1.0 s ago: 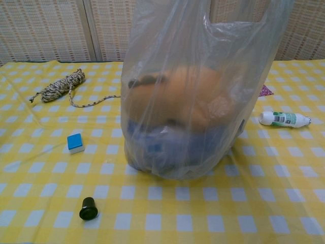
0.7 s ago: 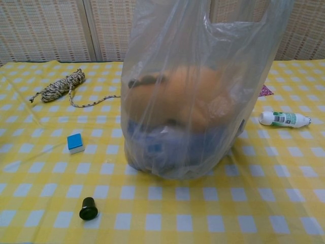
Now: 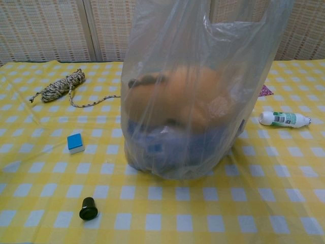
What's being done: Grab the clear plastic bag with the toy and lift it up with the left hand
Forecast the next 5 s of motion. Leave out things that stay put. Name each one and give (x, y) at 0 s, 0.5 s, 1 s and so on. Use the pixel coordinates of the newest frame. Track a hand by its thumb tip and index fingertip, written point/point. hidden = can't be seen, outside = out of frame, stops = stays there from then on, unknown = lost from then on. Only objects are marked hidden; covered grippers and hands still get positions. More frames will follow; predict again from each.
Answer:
clear plastic bag with toy: (196, 84) (196, 84) (196, 84) (196, 84) (196, 84) (196, 84) (196, 84) (196, 84) (194, 85) (194, 93) (193, 91)
left robot hand: outside outside outside outside outside outside outside outside (137, 0)/(190, 0) (157, 0)/(211, 0) (185, 0)/(238, 0)

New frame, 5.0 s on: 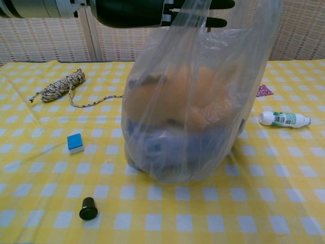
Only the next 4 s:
clear plastic bag with toy: (193, 91) (194, 91) (196, 91) (196, 88) (192, 89) (186, 88) (178, 85) (172, 85) (183, 68)
left robot hand: (185, 0)/(238, 0) (208, 0)/(262, 0) (231, 0)/(279, 0) outside outside outside outside outside outside

